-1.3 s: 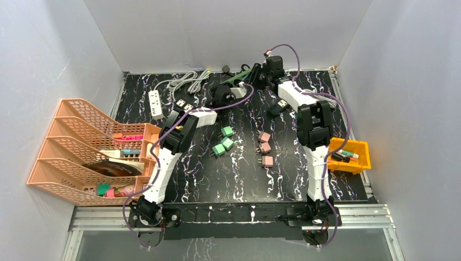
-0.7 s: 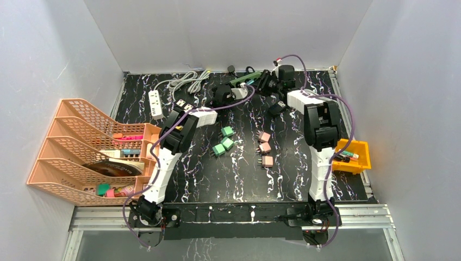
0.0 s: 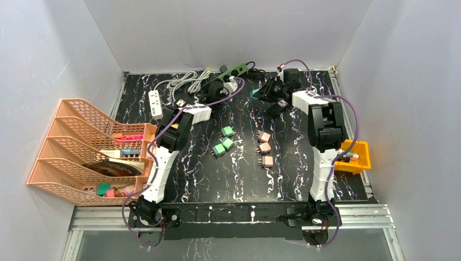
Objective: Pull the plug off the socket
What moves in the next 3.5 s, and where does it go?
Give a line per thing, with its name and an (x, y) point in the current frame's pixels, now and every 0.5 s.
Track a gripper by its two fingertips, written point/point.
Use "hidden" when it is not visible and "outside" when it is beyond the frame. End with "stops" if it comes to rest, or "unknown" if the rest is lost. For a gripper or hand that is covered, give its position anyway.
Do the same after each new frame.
green power strip: (228, 76) (226, 76) (234, 87) stops
teal plug: (256, 94) (249, 96) (236, 102) (195, 129) (184, 145) stops
robot's left gripper: (206, 85)/(210, 90) (210, 86)/(214, 92) (203, 93)/(217, 102) (167, 78)/(185, 80) (152, 85)/(172, 85) (157, 86)/(176, 86) (166, 85)/(184, 86) (172, 92)/(190, 94)
robot's right gripper: (254, 95)/(257, 97) (247, 99)/(251, 100) (234, 106)/(237, 106) (193, 135)/(196, 133) (184, 148)/(187, 147) (184, 143)/(195, 137) (249, 98)/(267, 98) (277, 106)/(297, 112)

